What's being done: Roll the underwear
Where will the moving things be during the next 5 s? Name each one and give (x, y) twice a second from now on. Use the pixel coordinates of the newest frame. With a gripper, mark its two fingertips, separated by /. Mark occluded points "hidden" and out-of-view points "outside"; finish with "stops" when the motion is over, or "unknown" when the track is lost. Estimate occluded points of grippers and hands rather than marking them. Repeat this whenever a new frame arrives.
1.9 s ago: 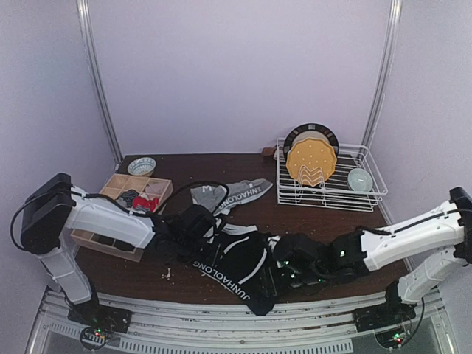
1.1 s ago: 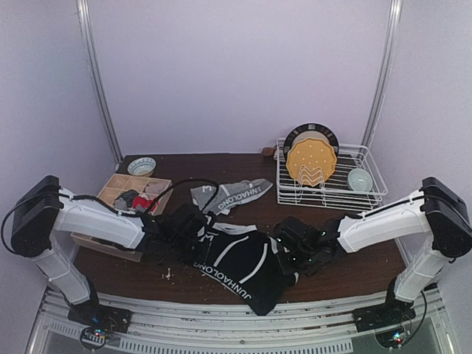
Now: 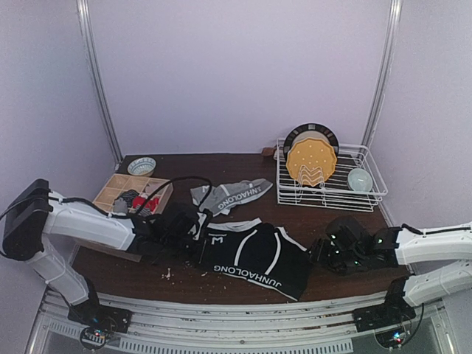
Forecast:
black underwear with white trim: (255, 255) (254, 254) (250, 251) (237, 249) (229, 249) (227, 249) (225, 249) (226, 249) (239, 249) (252, 258) (269, 270)
left gripper: (199, 264)/(204, 255) (197, 263)/(202, 255) (196, 263)/(201, 256) (194, 263)/(197, 256) (189, 266)/(193, 259) (186, 263)/(190, 257) (186, 257)/(189, 251) (201, 251)/(205, 244) (204, 241)/(207, 235) (217, 251)/(221, 244) (233, 263)/(238, 255)
right gripper: (309, 259)/(308, 251) (305, 260)/(304, 253) (290, 241)/(289, 235) (252, 236)/(251, 230) (224, 235)/(223, 229) (212, 230)/(211, 224) (208, 225)/(207, 219) (240, 239)/(237, 231) (260, 246)/(256, 238) (259, 257)/(256, 249) (275, 272)/(272, 264)

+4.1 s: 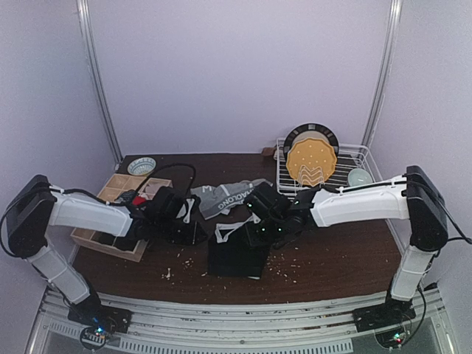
black underwear with white trim: (239, 249) (256, 261) (272, 272) (278, 277) stops
left gripper: (204, 241)/(208, 235) (221, 254)/(225, 246) (237, 266)/(242, 257) (252, 275)/(258, 265) (261, 272)/(267, 262) (248, 257)/(252, 249) (234, 258)/(238, 250) (254, 275)/(257, 267) (254, 265)/(257, 258) (252, 260)/(255, 255) (262, 269)/(264, 263)
right gripper: (246, 246)/(243, 237) (262, 261)/(260, 252) (278, 276)/(276, 267) (287, 284)/(285, 276) (290, 287)/(288, 279) (290, 282)/(288, 274) (291, 274)/(290, 265) (291, 273)/(291, 265) (302, 267)/(302, 260) (299, 255)/(299, 250) (302, 255)/(302, 250)

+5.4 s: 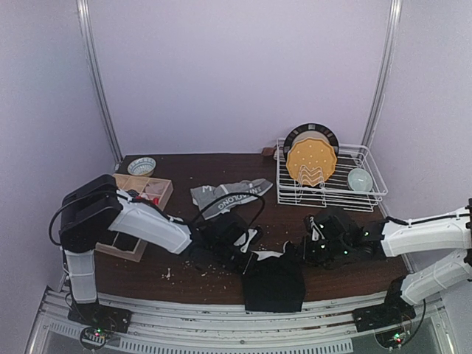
black underwear with white trim: (274, 281) (269, 282) (267, 279) (269, 275) (271, 274) (268, 272) (258, 277) (255, 277) (255, 276) (254, 275) (253, 272)
left gripper: (261, 270)/(263, 265) (258, 271)/(261, 266) (253, 270)/(255, 265) (252, 269)/(254, 264) (252, 269)/(254, 264) (252, 269)/(254, 264) (251, 269)/(254, 264) (240, 273)/(243, 265) (257, 263)/(260, 254) (263, 265)/(267, 258) (254, 261)/(257, 255)
right gripper: (290, 253)/(290, 248) (267, 252)/(267, 247) (260, 243)/(260, 238) (281, 260)/(282, 249) (296, 270)/(297, 262) (286, 261)/(286, 255) (251, 272)/(251, 266) (251, 283)/(250, 276) (253, 287)/(252, 280) (254, 288)/(253, 280) (257, 289)/(256, 282)

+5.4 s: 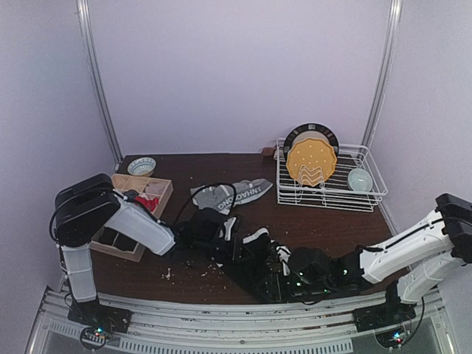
black underwear with white trim: (252, 268) (250, 266) (250, 266) (249, 267) (245, 266) (242, 268) (234, 269) (231, 272) stops
left gripper: (251, 256)/(252, 251) (251, 255)/(253, 249) (251, 256)/(252, 251) (249, 257)/(251, 252) (237, 260)/(240, 252) (214, 267)/(217, 260) (214, 269)/(216, 262) (200, 270)/(202, 263) (187, 259)/(190, 253) (204, 257)/(206, 251) (206, 257)/(208, 251)
right gripper: (261, 291)/(260, 282) (272, 250)/(273, 239) (268, 248)/(269, 239) (263, 243)/(264, 237) (252, 235)/(253, 230) (242, 234)/(242, 229) (214, 242)/(214, 236) (204, 257)/(203, 252) (195, 261)/(194, 255) (201, 267)/(199, 258) (213, 262)/(211, 251)

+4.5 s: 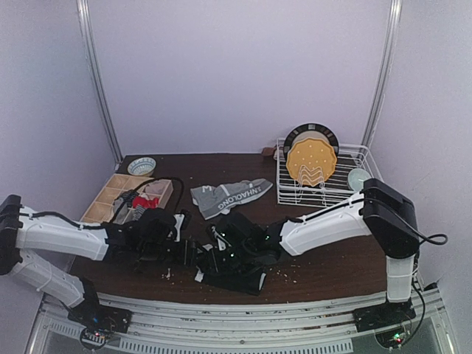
black underwear with white trim: (229, 273) (229, 273) (226, 273) (225, 274) (229, 275) (235, 275) (241, 275) (239, 280) (239, 282) (239, 282) (243, 283)
left gripper: (204, 257)/(206, 251) (206, 257)/(207, 251) (200, 261)/(202, 255) (198, 265)/(199, 260) (201, 269)/(203, 264) (205, 274)/(207, 268) (210, 279)/(212, 273) (202, 289)/(204, 284) (201, 289)/(204, 283) (197, 280)/(201, 272) (215, 288)/(219, 281)
right gripper: (201, 268)/(198, 258) (213, 262)/(210, 251) (240, 270)/(240, 260) (249, 276)/(249, 268) (254, 277)/(254, 271) (261, 278)/(261, 272) (268, 279)/(268, 273) (271, 279)/(271, 272) (272, 281)/(271, 270) (261, 289)/(259, 281) (264, 292)/(262, 284)

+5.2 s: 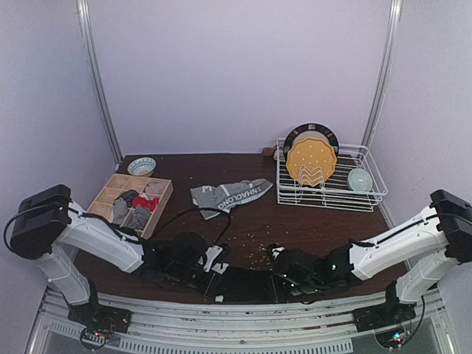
black underwear with white trim: (244, 284) (261, 278) (271, 257) (267, 251) (261, 248) (244, 250) (243, 251) (243, 255) (244, 265) (239, 273) (240, 274)
left gripper: (221, 290)/(224, 284) (234, 283)/(237, 277) (253, 250)/(256, 245) (240, 250)/(244, 245) (215, 264)/(220, 257) (207, 262)/(211, 256) (216, 259)/(220, 252) (218, 263)/(222, 255) (208, 266)/(212, 260) (192, 272)/(196, 265) (190, 273)/(194, 266)
right gripper: (265, 293)/(263, 285) (271, 273)/(269, 263) (285, 279)/(285, 272) (282, 275)/(282, 267) (277, 266)/(277, 257) (240, 282)/(240, 273) (250, 240)/(249, 231) (239, 243)/(237, 235) (229, 270)/(226, 264) (224, 290)/(218, 283) (228, 288)/(222, 282)

